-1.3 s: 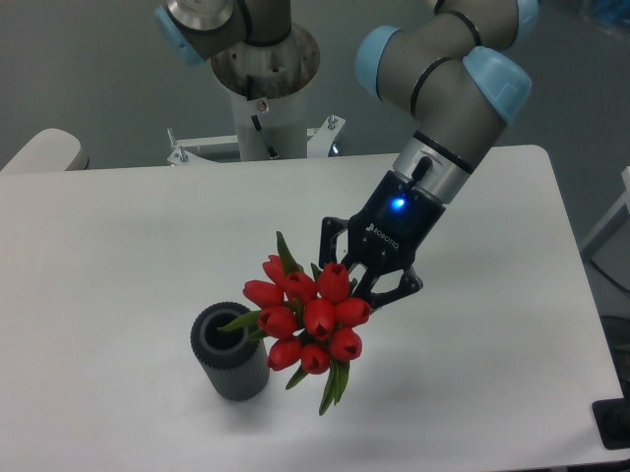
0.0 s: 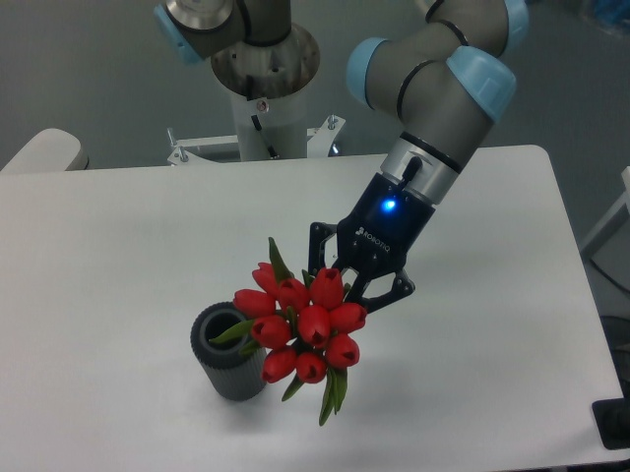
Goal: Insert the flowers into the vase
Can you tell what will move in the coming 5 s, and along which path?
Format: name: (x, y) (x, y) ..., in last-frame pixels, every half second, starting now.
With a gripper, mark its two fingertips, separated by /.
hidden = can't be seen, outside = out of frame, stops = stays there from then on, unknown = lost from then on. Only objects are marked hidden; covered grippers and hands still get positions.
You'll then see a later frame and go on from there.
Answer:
red tulip bouquet: (300, 327) (290, 323) (278, 303) (262, 265) (224, 239) (200, 228) (198, 227) (203, 238) (213, 262) (223, 282) (223, 299)
gripper: (329, 331)/(309, 317) (319, 332)/(299, 317) (304, 325)/(284, 309) (277, 303)/(258, 283) (243, 280)/(226, 258) (208, 274)/(193, 252) (208, 275)/(195, 253) (209, 282)/(195, 262) (222, 304)/(209, 284) (231, 320)/(218, 302) (236, 328)/(222, 307)

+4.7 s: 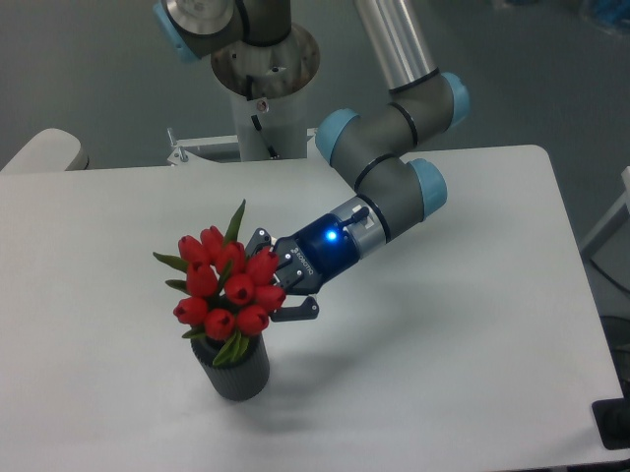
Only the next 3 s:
red tulip bouquet: (225, 288) (221, 307) (217, 326) (214, 332) stops
gripper: (233, 322)/(221, 303) (242, 334)/(221, 303) (259, 346)/(223, 291) (270, 346)/(233, 292) (378, 309)/(327, 268) (450, 275)/(394, 247) (534, 251)/(471, 223)

